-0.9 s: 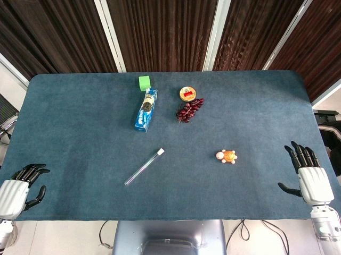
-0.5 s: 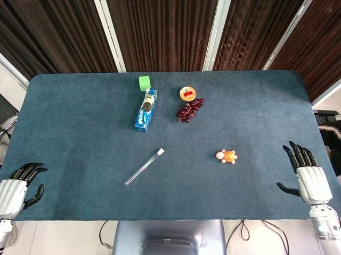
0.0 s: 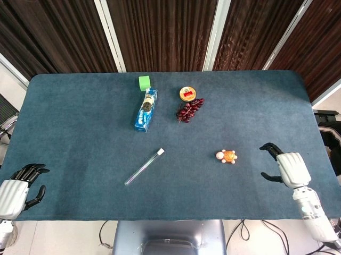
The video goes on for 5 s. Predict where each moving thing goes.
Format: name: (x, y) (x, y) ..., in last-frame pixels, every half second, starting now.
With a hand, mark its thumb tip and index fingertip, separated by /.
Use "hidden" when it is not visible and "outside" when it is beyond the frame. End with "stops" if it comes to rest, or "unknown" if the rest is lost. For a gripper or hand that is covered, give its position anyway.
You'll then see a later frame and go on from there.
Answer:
orange and pink toy turtle: (227, 156) (227, 156) (227, 156) (227, 155) (227, 152) (229, 151) (229, 151) (228, 149) (228, 149) (230, 152) (231, 152)
left robot hand: (44, 186)/(50, 171) (42, 186)/(47, 171) (40, 186)/(46, 171) (39, 186)/(45, 171) stops
right robot hand: (261, 173)/(260, 149) (243, 169)/(240, 148) (232, 165)/(230, 148) (226, 161)/(224, 148) (225, 156)/(224, 148) (227, 154)/(226, 147) (229, 156)/(225, 145) (230, 162)/(226, 135) (226, 158)/(226, 143) (227, 156)/(231, 151) (228, 157)/(233, 150)

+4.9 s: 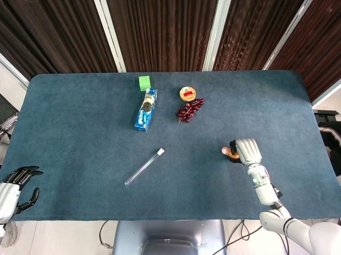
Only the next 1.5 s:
right robot hand: (227, 156)/(233, 154) (234, 162)/(233, 135) (252, 173)/(252, 138) (274, 184)/(278, 147)

